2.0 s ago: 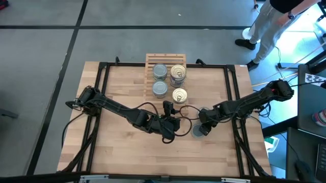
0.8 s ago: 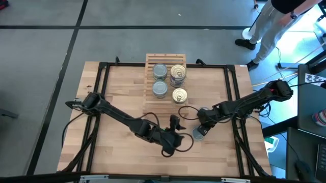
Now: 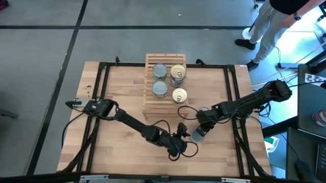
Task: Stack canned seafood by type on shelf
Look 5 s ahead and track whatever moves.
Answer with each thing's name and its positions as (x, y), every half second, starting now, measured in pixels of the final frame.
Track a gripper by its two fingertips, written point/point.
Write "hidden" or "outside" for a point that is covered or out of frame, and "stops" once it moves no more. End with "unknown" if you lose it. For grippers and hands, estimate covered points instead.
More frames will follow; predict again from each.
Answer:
silver can with green label: (197, 136) (196, 136) (195, 139) (194, 142) (194, 143) (194, 144) (193, 141) (191, 138) (190, 135) (179, 113) (167, 91)
robot's left gripper: (190, 136)/(187, 142) (191, 141)/(187, 146) (191, 142)/(187, 147) (192, 142)/(188, 147) (192, 142)/(188, 146) (192, 141)/(188, 145) (191, 143)/(189, 145) (190, 145)/(188, 147) (189, 135)/(187, 138) (173, 113)/(172, 116) (157, 80)/(157, 85)
robot's right gripper: (201, 132)/(201, 132) (200, 132)/(200, 132) (200, 134)/(200, 134) (198, 137)/(198, 137) (198, 139)/(198, 139) (199, 140)/(199, 140) (196, 139)/(197, 138) (198, 141)/(199, 139) (197, 133)/(198, 131) (203, 123)/(204, 121) (202, 118)/(203, 117)

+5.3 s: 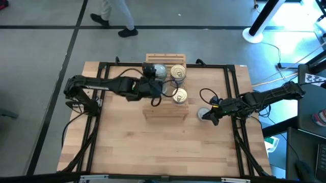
silver can with green label: (160, 77) (160, 70) stops
robot's left gripper: (156, 71)/(156, 75) (157, 68)/(156, 73) (158, 68)/(156, 72) (159, 69)/(157, 75) (158, 68)/(157, 75) (154, 70)/(152, 76) (155, 67)/(153, 74) (156, 66)/(154, 73) (150, 70)/(148, 77) (144, 83)/(145, 91) (145, 92)/(146, 100)

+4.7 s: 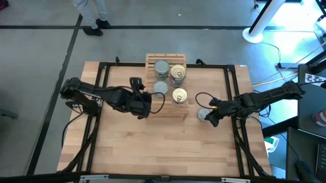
silver can with green label: (204, 114) (204, 114) (204, 114) (204, 114) (204, 114) (204, 114) (203, 117) (202, 123) (201, 128) (202, 131) (204, 131)
robot's left gripper: (145, 87)/(145, 95) (145, 95)/(146, 103) (145, 99)/(146, 107) (144, 100)/(146, 108) (144, 99)/(146, 108) (144, 99)/(146, 108) (145, 100)/(146, 108) (145, 100)/(146, 108) (145, 100)/(147, 108) (148, 101)/(149, 109) (162, 113)/(161, 121)
robot's right gripper: (205, 119)/(206, 117) (204, 118)/(206, 116) (204, 115)/(206, 113) (204, 112)/(206, 110) (205, 113)/(210, 109) (207, 114)/(211, 109) (208, 114)/(211, 110) (204, 121)/(206, 118) (204, 124)/(204, 124) (206, 128)/(206, 128) (206, 128)/(206, 128)

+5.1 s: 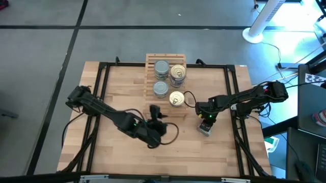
robot's left gripper: (166, 116)/(166, 124) (184, 127)/(183, 135) (196, 132)/(196, 140) (197, 132)/(197, 140) (197, 133)/(197, 140) (197, 133)/(197, 141) (196, 134)/(196, 142) stops
robot's right gripper: (206, 128)/(206, 128) (206, 128)/(206, 128) (205, 128)/(205, 128) (203, 129)/(203, 129) (203, 127)/(203, 127) (208, 126)/(209, 126) (214, 123)/(214, 123) (213, 119)/(213, 119) (211, 122)/(212, 122) (209, 123)/(212, 120) (208, 132)/(209, 124)

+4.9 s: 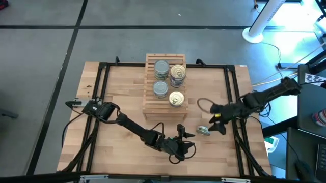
silver can with green label: (204, 131) (204, 131) (204, 131) (204, 131) (203, 131) (196, 132) (186, 128) (176, 111) (168, 96) (164, 92) (162, 90)
robot's left gripper: (195, 136)/(194, 144) (195, 136)/(194, 144) (195, 136)/(194, 144) (194, 136)/(194, 144) (194, 136)/(194, 144) (188, 134)/(187, 142) (168, 121)/(168, 127) (157, 109)/(157, 113) (159, 102)/(159, 102) (162, 97)/(162, 97) (166, 97)/(166, 97)
robot's right gripper: (208, 130)/(209, 123) (206, 136)/(207, 127) (205, 135)/(207, 125) (204, 137)/(206, 127) (204, 135)/(205, 130) (198, 139)/(198, 134) (187, 132)/(188, 126) (176, 110)/(177, 105) (169, 97)/(169, 93) (165, 94)/(165, 89) (164, 91)/(164, 87)

